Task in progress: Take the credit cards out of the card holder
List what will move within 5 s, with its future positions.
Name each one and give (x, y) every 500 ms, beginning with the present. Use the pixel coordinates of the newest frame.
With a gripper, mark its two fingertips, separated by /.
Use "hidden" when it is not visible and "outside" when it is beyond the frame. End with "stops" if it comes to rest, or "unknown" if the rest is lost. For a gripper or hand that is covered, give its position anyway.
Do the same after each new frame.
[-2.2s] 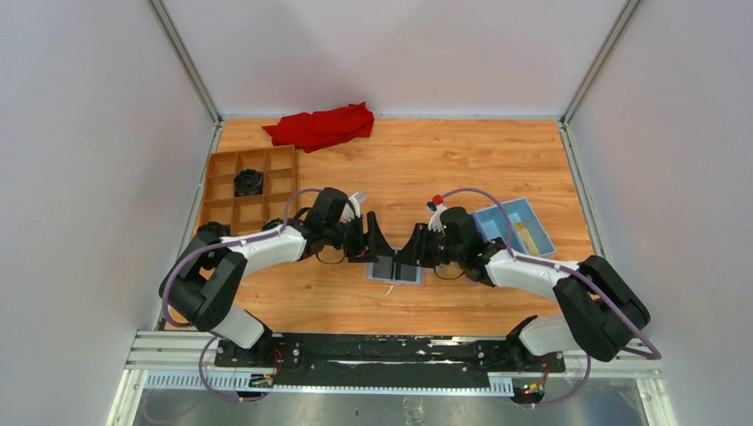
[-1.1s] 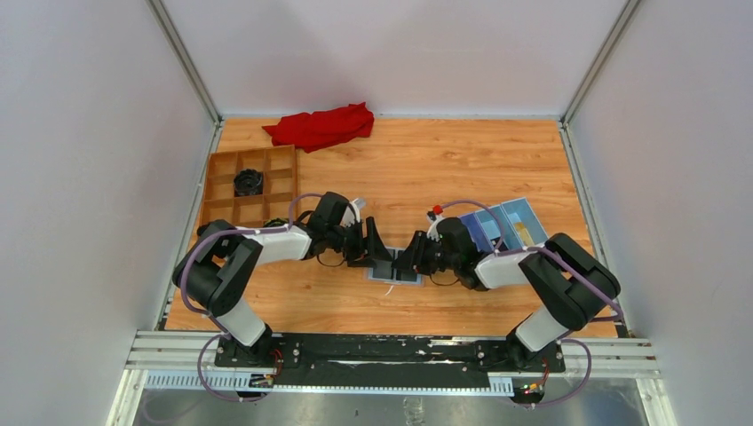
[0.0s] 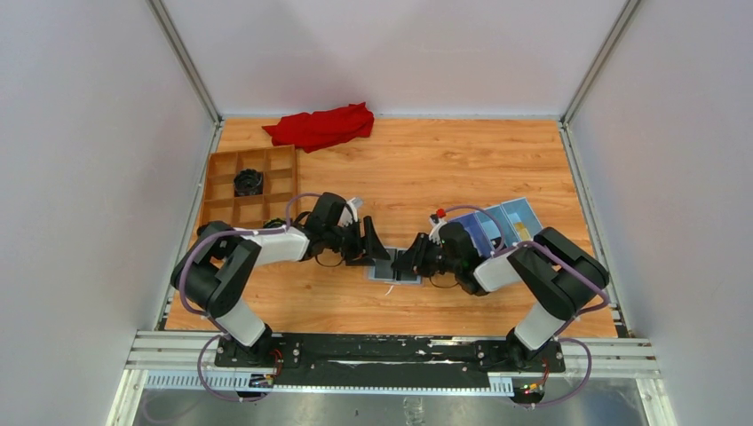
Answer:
black credit card: (406, 267) (407, 268) (408, 268) (409, 268) (403, 266) (411, 247) (466, 235) (483, 238) (496, 241) (499, 245) (495, 249)
robot's right gripper: (392, 265)/(395, 266) (394, 266)/(395, 267) (396, 266)/(397, 267) (397, 266)/(397, 266) (405, 267)/(405, 267) (418, 250)/(418, 250) (472, 238)/(472, 238) (510, 230)/(510, 230) (514, 237)/(514, 237) (491, 244)/(491, 244) (487, 240)/(499, 241)

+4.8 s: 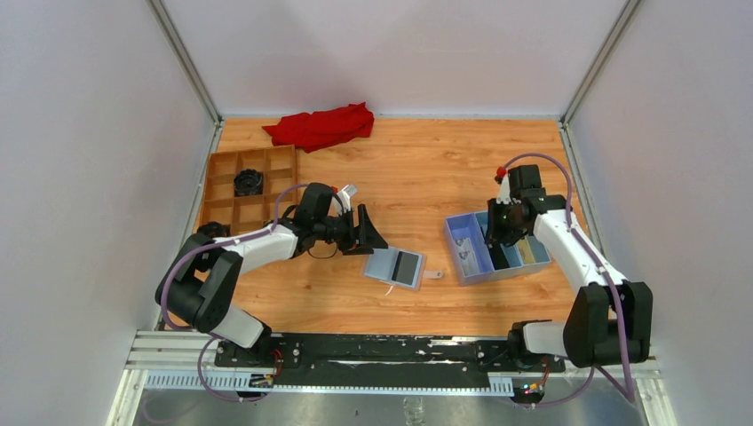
robot's left gripper: (374, 250)/(387, 245) (374, 250)/(387, 245) (379, 255)/(392, 250) (380, 258)/(394, 253) (382, 247)/(397, 241) (386, 241)/(401, 235) (392, 240)/(407, 234) (397, 253)/(411, 248) (394, 262)/(407, 258) (393, 265)/(405, 261) (389, 265)/(398, 262)
robot's right gripper: (486, 241)/(492, 241) (498, 231)/(510, 232) (452, 239)/(459, 239) (427, 251)/(435, 251) (435, 248)/(444, 248) (435, 251)/(445, 250) (435, 244)/(445, 242) (421, 265)/(426, 264) (411, 269)/(416, 269) (408, 270)/(412, 270) (404, 268)/(407, 268)

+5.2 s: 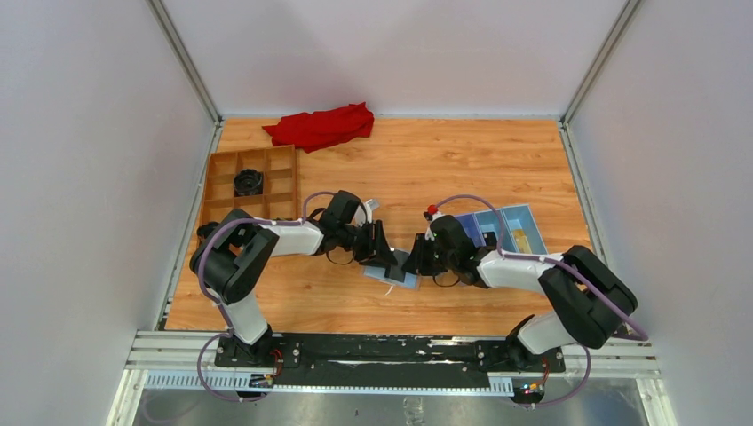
black credit card: (398, 265) (398, 264) (386, 261) (386, 250) (387, 238) (389, 231) (387, 233) (387, 233) (391, 232) (439, 221) hidden
robot's left gripper: (390, 265)/(397, 262) (392, 263)/(392, 263) (379, 261)/(379, 261) (370, 256)/(370, 256) (380, 239)/(380, 239) (382, 231)/(382, 231) (379, 233)/(379, 233) (379, 234)/(379, 234) (378, 233)/(380, 232) (367, 235)/(380, 232) (367, 237)/(380, 234)
robot's right gripper: (403, 268)/(406, 268) (403, 268)/(406, 268) (402, 267)/(404, 267) (403, 261)/(411, 260) (402, 252)/(414, 253) (393, 244)/(396, 247) (401, 240)/(402, 243) (397, 235)/(397, 238) (389, 234)/(389, 234) (431, 199)/(431, 199) (509, 229)/(509, 229)

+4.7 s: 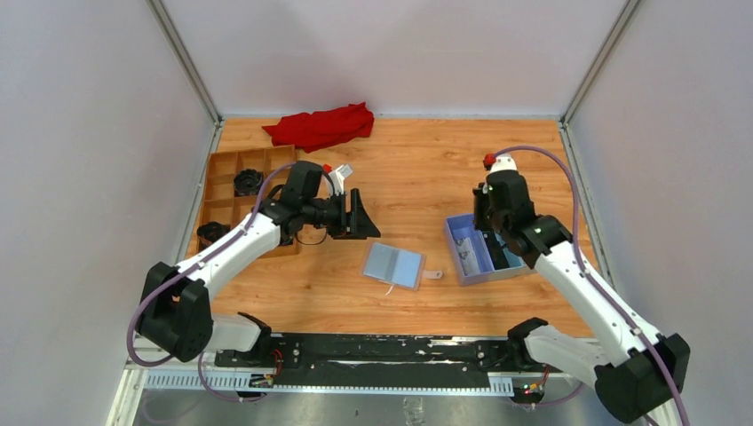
black credit card: (480, 212) hidden hidden hidden (489, 255) (491, 254) hidden hidden (491, 248) stops
robot's left gripper: (367, 236)/(380, 233) (367, 237)/(380, 235) (368, 239)/(380, 236) (369, 238)/(381, 236) (368, 239)/(381, 236) (368, 239)/(380, 236) (366, 245)/(379, 242) (374, 257)/(387, 254) (364, 254)/(382, 251) (374, 255)/(388, 251) (387, 258)/(400, 254)
robot's right gripper: (479, 212)/(479, 212) (513, 235)/(513, 235) (512, 240)/(512, 240) (505, 245)/(505, 245) (505, 253)/(505, 253) (495, 256)/(504, 255) (474, 236)/(486, 236) (421, 262)/(427, 262) (414, 265)/(421, 265) (413, 273)/(421, 273) (410, 271)/(418, 271)

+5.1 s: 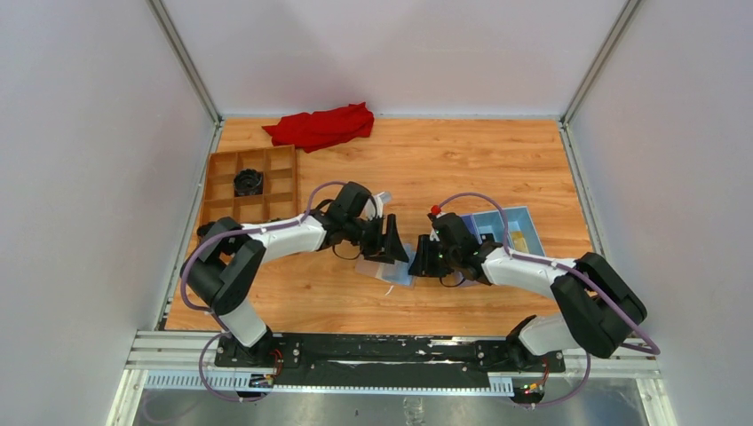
robot's left gripper: (395, 261)/(408, 259) (398, 260)/(411, 259) (389, 253)/(402, 251) (369, 244)/(384, 242) (379, 247)/(393, 244) (375, 258)/(389, 255) stops

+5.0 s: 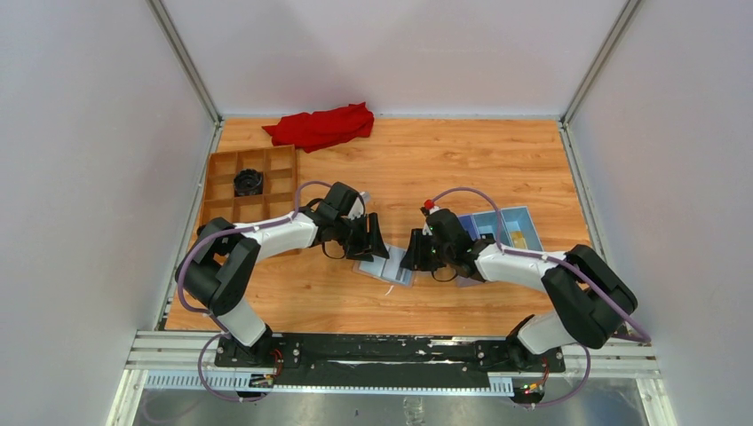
robot's left gripper: (374, 258)/(388, 255) (374, 258)/(388, 255) (374, 258)/(388, 255) (373, 258)/(387, 254) (368, 243)/(382, 240) (357, 253)/(371, 249) (355, 262)/(369, 258) stops
robot's right gripper: (401, 264)/(409, 264) (400, 264)/(409, 264) (395, 264)/(404, 264) (382, 255)/(389, 254) (387, 259)/(396, 258) (394, 265)/(402, 265) stops

